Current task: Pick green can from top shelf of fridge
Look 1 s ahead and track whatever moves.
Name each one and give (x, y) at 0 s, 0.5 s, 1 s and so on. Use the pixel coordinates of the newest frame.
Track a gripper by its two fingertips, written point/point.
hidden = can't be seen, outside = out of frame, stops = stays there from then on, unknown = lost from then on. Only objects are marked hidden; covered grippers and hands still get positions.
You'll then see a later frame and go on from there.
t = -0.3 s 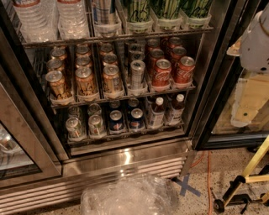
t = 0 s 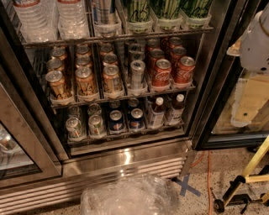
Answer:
robot gripper: (239, 125)/(235, 118) (233, 126)/(229, 118) (216, 127)/(211, 119)

